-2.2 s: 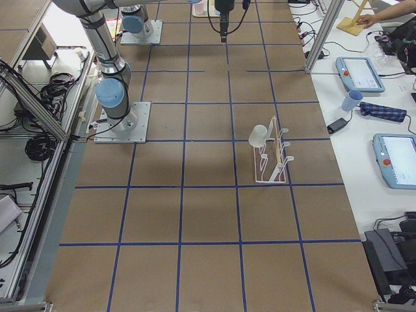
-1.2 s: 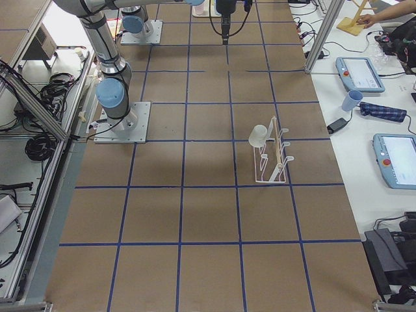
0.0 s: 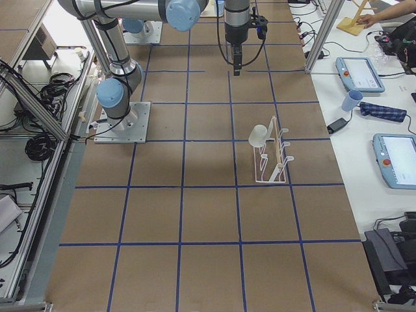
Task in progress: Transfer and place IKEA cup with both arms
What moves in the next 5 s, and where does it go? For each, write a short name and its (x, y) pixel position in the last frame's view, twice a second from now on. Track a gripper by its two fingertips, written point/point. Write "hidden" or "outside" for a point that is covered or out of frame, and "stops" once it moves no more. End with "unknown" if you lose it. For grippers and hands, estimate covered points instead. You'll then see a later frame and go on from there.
white plastic cup: (258, 136) (258, 136) (258, 136) (258, 136) (258, 136) (258, 136) (258, 135) (258, 135) (259, 134) (258, 123) (256, 108)
robot's right gripper: (235, 60)/(237, 75) (240, 74)/(242, 90) (255, 100)/(258, 116) (260, 116)/(262, 132) (259, 120)/(261, 136) (259, 121)/(261, 137) (258, 123)/(261, 139) (258, 124)/(261, 140) (258, 127)/(260, 138) (261, 118)/(264, 130) (258, 98)/(261, 111)

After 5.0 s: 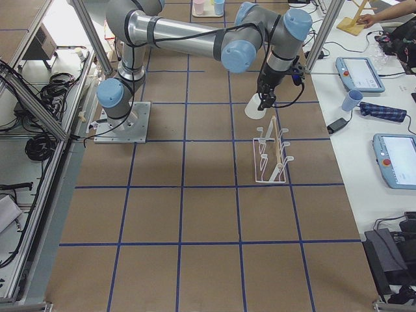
white plastic cup: (256, 107) (240, 92) (227, 78) (223, 62) hidden hidden hidden hidden hidden hidden hidden
robot's left gripper: outside outside outside outside outside (221, 2)/outside (225, 11)/outside (221, 16)/outside (218, 17)/outside (216, 13)/outside (217, 11)/outside
robot's right gripper: (258, 97)/(260, 110) (242, 83)/(243, 95) (229, 69)/(229, 82) (226, 54)/(223, 68) (225, 36)/(220, 50) (225, 18)/(218, 32) (224, 3)/(216, 17) outside/(214, 9) stops

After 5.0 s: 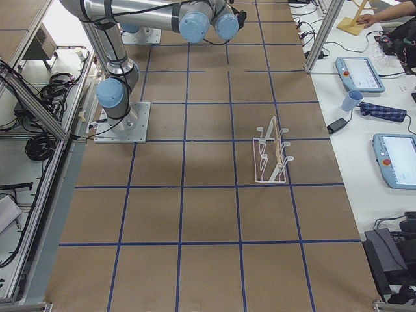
robot's left gripper: (217, 11)/outside (217, 6)/(217, 4) (217, 4)/(217, 3) (217, 4)/(217, 3) (222, 5)/(222, 4) (230, 12)/(230, 12) (227, 10)/(227, 10) outside outside outside outside
robot's right gripper: outside/(214, 8) outside/(213, 8) outside/(212, 12) outside/(213, 12) (227, 8)/(218, 28) (222, 33)/(216, 52) (221, 40)/(218, 54) (226, 40)/(224, 52) (232, 40)/(231, 52) stops

